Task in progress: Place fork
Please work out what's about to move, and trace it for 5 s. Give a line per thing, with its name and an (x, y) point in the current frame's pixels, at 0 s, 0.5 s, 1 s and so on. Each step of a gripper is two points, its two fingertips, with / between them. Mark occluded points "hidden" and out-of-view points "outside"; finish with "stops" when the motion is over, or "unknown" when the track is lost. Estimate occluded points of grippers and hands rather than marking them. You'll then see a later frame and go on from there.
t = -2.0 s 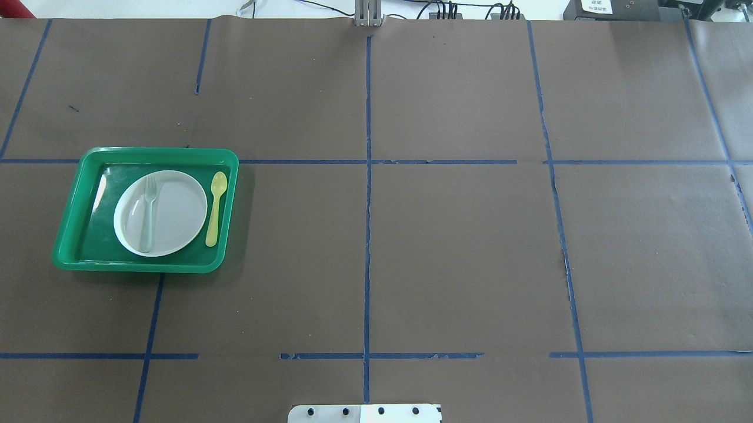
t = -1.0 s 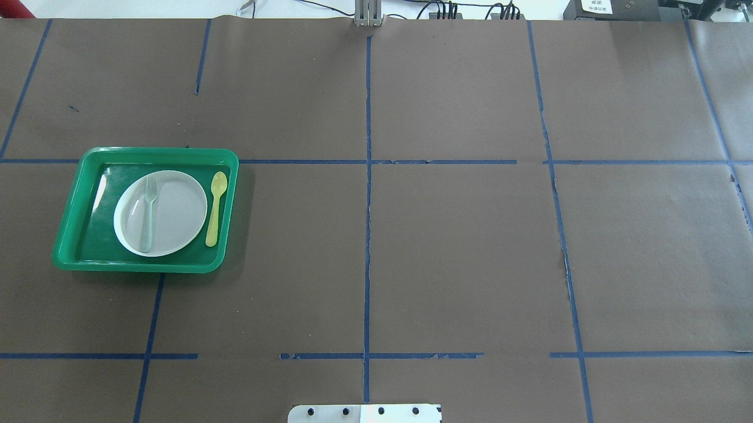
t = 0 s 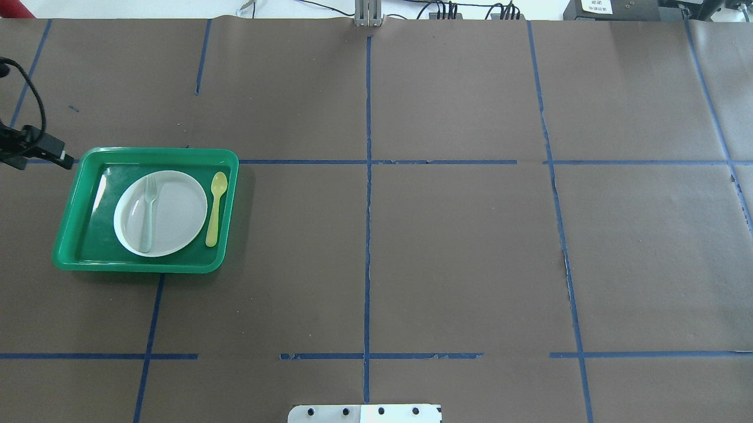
pale green plastic fork: (149, 214) (149, 214) (149, 214) (149, 214) (149, 214) (149, 214) (149, 214) (149, 214) (145, 210) (122, 201) (92, 198)
robot's left gripper: (25, 164)/(69, 165) (109, 193)/(147, 193) (124, 202)/(156, 203) (130, 206)/(160, 207) (137, 207)/(161, 208) (136, 208)/(159, 210) (138, 209)/(157, 210) (140, 210)/(155, 211) (146, 207)/(152, 207) (98, 189)/(105, 189) (90, 193)/(96, 194)

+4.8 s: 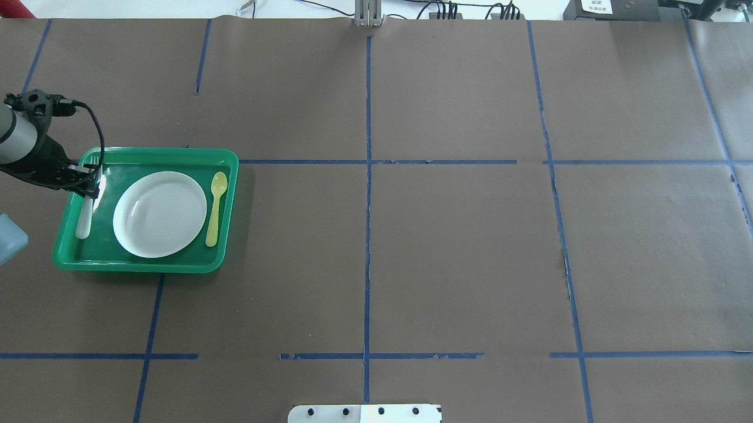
robot's left gripper: (87, 194)/(93, 194) (92, 193)/(98, 193) (92, 194)/(98, 194) (84, 194)/(106, 194) (54, 180)/(83, 182) outside outside outside outside outside outside

